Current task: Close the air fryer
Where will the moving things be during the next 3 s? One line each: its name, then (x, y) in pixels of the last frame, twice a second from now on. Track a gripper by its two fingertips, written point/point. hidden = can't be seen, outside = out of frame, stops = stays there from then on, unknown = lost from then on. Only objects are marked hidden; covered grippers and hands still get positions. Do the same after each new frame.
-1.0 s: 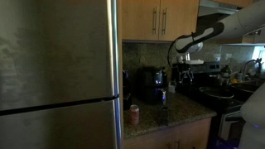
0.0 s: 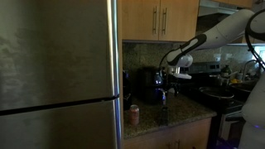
robot gripper: (165, 94)/(176, 96) (163, 95)/(174, 96) (160, 93)/(170, 95) (158, 92)/(168, 93) (157, 92)/(166, 93) (155, 90)/(164, 91) (153, 88)/(162, 89)

